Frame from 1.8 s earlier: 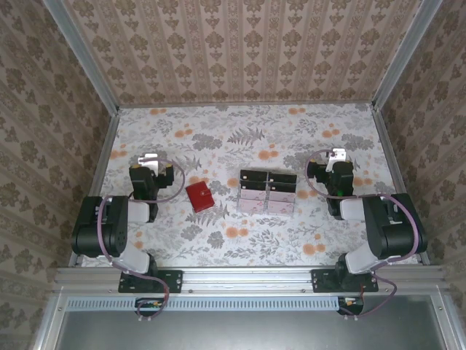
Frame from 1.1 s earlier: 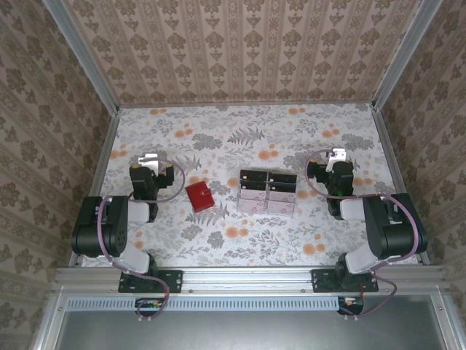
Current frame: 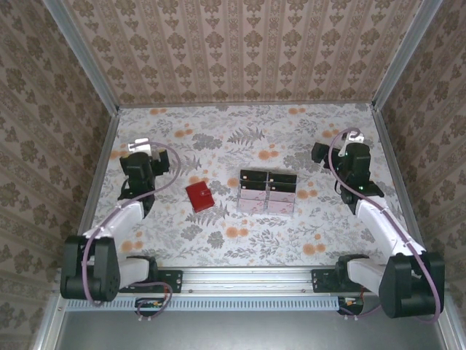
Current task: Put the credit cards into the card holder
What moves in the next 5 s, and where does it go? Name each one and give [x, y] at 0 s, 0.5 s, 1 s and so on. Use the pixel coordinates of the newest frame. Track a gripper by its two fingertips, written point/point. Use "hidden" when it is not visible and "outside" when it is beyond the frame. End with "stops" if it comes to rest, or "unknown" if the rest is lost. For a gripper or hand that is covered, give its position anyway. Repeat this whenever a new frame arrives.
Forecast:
clear tiered stand with cards: [267, 192] [267, 192] [267, 192] [267, 192] [273, 187] [277, 183] [277, 183] [277, 183] [282, 180] [289, 175] [289, 175]
pink credit card: [280, 208] [280, 208] [280, 208] [280, 208] [282, 205] [283, 203] [283, 203] [283, 203] [284, 199] [285, 194] hidden
robot's left gripper: [132, 155]/[159, 152] [172, 171]/[199, 171] [206, 196]/[231, 202] [214, 191]/[239, 197] [230, 175]/[253, 182] [240, 163]/[263, 171] [196, 162]/[220, 162] [179, 170]/[204, 166] [177, 173]/[201, 168] [175, 178]/[199, 172] [150, 183]/[172, 170]
robot's right gripper: [319, 145]/[344, 151] [289, 186]/[313, 185] [298, 192]/[322, 195] [301, 191]/[325, 195] [306, 191]/[331, 197] [305, 193]/[328, 198] [258, 195]/[279, 194] [221, 193]/[241, 190] [229, 183]/[249, 183] [241, 169]/[260, 170] [204, 188]/[221, 183]

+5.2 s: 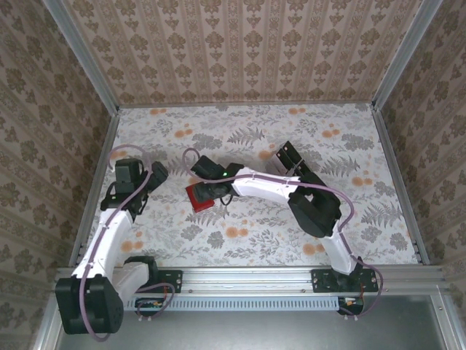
red card holder wallet: [199, 196] [199, 196] [199, 196] [207, 196] [215, 194] [219, 192] stops
robot's left gripper: [140, 186]/[160, 170] [139, 189]/[158, 172] [142, 190]/[159, 173] [143, 190]/[160, 173] [164, 192]/[182, 178] [184, 185]/[201, 172] [196, 182]/[208, 171] [209, 176]/[210, 176] [210, 174]/[210, 174] stops
robot's right gripper: [201, 194]/[216, 188] [198, 193]/[212, 186] [201, 194]/[211, 189] [207, 190]/[208, 190] [221, 188]/[222, 188] [221, 185]/[221, 185] [219, 185]/[220, 185] [224, 186]/[225, 186] [243, 187]/[244, 187] [233, 187]/[243, 187] [235, 189]/[244, 190]

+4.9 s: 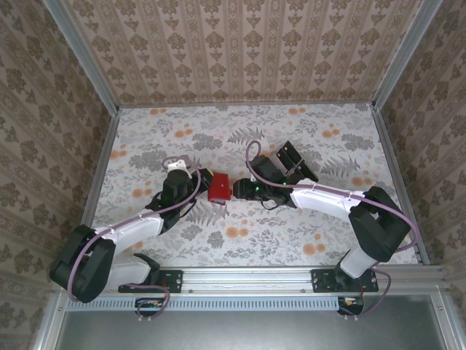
red card holder wallet: [219, 189] [220, 190] [220, 191] [223, 199] [223, 203] [222, 206] [222, 211] [226, 214] stops
robot's left gripper: [209, 171]/[210, 171] [211, 172]/[211, 171] [211, 172]/[211, 172] [197, 191]/[211, 184] [204, 187]/[219, 183] [200, 196]/[215, 193] [199, 210]/[210, 208] [195, 211]/[210, 209] [192, 207]/[208, 206] [190, 206]/[205, 205] [188, 204]/[202, 203]
robot's right gripper: [236, 190]/[245, 191] [233, 190]/[240, 191] [236, 190]/[237, 190] [235, 194]/[236, 194] [235, 193]/[235, 193] [244, 198]/[244, 198] [256, 208]/[256, 208] [254, 204]/[264, 205] [238, 205]/[250, 205] [231, 207]/[243, 207] [225, 207]/[237, 207]

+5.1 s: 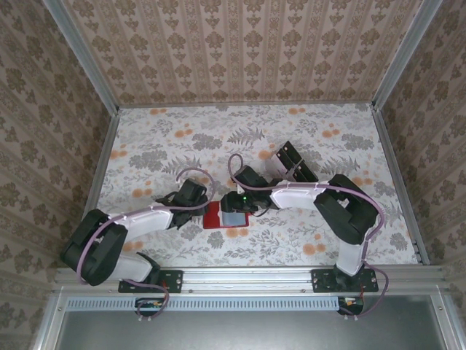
red card holder wallet: [226, 214] [214, 217] [214, 217] [214, 217] [219, 214] [224, 211] stops
robot's left gripper: [188, 204]/[202, 202] [188, 198]/[203, 195] [180, 206]/[195, 203] [185, 214]/[199, 210] [192, 210]/[202, 207] [206, 194]/[216, 192] [194, 192]/[210, 190] [195, 204]/[208, 204] [197, 214]/[205, 214] [199, 213]/[207, 213] [197, 211]/[211, 211]
robot's right gripper: [223, 208]/[234, 208] [216, 205]/[227, 207] [219, 207]/[230, 208] [229, 203]/[241, 201] [241, 206]/[244, 206] [250, 207]/[260, 207] [240, 198]/[251, 198] [232, 204]/[242, 204] [229, 206]/[240, 206] [222, 204]/[232, 205] [220, 202]/[230, 204]

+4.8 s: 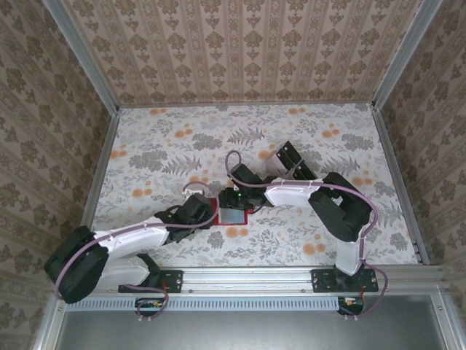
robot's left gripper: [197, 213]/[208, 213] [201, 211]/[215, 212] [208, 211]/[223, 213] [210, 212]/[223, 214] [209, 212]/[221, 213] [209, 211]/[221, 212] [206, 210]/[222, 211] [188, 204]/[209, 202] [164, 182]/[186, 170] [165, 165]/[184, 147] [187, 145]/[205, 122]
robot's right gripper: [221, 203]/[231, 204] [219, 202]/[230, 204] [217, 202]/[228, 204] [216, 202]/[228, 204] [222, 193]/[234, 196] [224, 198]/[236, 201] [220, 201]/[232, 203] [207, 195]/[219, 198] [199, 204]/[211, 206] [207, 187]/[219, 189] [269, 176]/[282, 176]

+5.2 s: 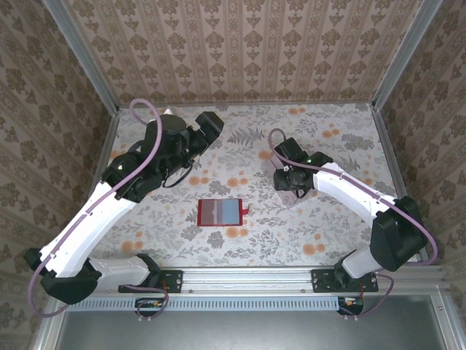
pink credit card: [285, 194] [285, 194] [285, 194] [283, 191] [280, 187] [277, 182] [241, 189] [219, 206] [224, 208] [225, 206] [226, 203]
robot's left gripper: [199, 143]/[217, 122] [204, 141]/[223, 120] [203, 139]/[222, 119] [202, 139]/[220, 118] [199, 145]/[218, 125] [187, 170]/[207, 153] [168, 178]/[194, 168] [162, 191]/[189, 184] [166, 195]/[193, 191] [176, 202]/[202, 202] [182, 207]/[208, 209]
robot's right gripper: [280, 183]/[292, 182] [282, 191]/[292, 189] [283, 192]/[291, 190] [285, 190]/[286, 189] [285, 190]/[285, 190] [282, 182]/[283, 182] [233, 190]/[234, 190] [220, 204]/[220, 204] [228, 209]/[229, 209] [227, 204]/[227, 204] [231, 202]/[231, 202]

